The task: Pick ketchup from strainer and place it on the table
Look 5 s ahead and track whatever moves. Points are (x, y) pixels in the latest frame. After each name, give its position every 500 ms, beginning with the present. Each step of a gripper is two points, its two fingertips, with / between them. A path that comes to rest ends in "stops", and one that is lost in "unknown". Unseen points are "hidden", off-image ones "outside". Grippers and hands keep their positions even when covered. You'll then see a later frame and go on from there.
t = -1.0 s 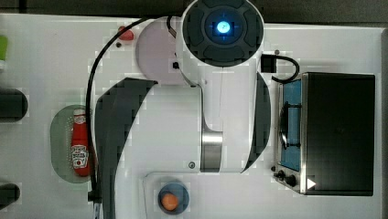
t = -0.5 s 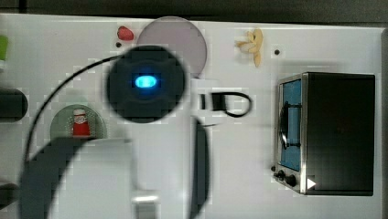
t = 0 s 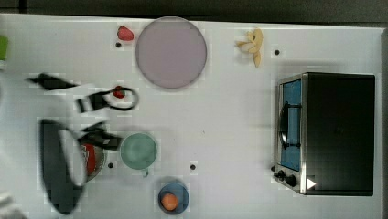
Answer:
red ketchup bottle: (82, 146) (82, 146) (82, 146) (80, 143) (77, 139) (74, 138) (75, 145) (71, 158) (71, 160) (71, 162) (72, 163)
green oval strainer: (78, 143) (78, 143) (78, 143) (77, 141) (75, 137) (73, 135) (72, 139) stops
gripper: (111, 140)/(75, 126) (67, 161)/(32, 158) (65, 164)/(33, 164) (79, 164)/(50, 162) (87, 156)/(60, 152) (83, 154)/(64, 151) (82, 161)/(63, 159) (64, 143)/(40, 138) (138, 104)/(115, 98) (218, 115)/(198, 105) (218, 130)/(201, 121)

